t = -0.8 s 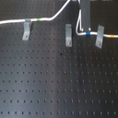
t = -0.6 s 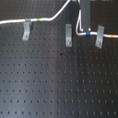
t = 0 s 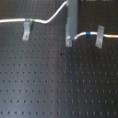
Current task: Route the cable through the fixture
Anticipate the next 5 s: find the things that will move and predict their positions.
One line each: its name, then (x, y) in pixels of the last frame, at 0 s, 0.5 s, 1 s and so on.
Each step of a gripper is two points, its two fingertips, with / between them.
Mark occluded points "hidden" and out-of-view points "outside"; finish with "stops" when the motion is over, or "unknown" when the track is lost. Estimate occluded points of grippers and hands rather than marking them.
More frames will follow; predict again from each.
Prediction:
white cable with colored bands: (59, 21) (59, 24) (59, 25) (59, 28) (59, 29) (59, 30) (59, 30) (59, 31) stops
robot gripper: (69, 5)/(69, 3) (69, 11)/(69, 9) (69, 15)/(70, 12) (66, 23)/(67, 21) (66, 27)/(67, 25) (66, 29)/(68, 27) (66, 32)/(67, 30) (64, 34)/(66, 33) (62, 36)/(64, 36) (61, 37)/(63, 36) (60, 36)/(63, 35)

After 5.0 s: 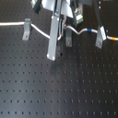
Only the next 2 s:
robot gripper: (60, 36)/(63, 35) (59, 36)/(61, 35) (55, 36)/(57, 35) (56, 37)/(58, 36) (57, 38)/(59, 37)

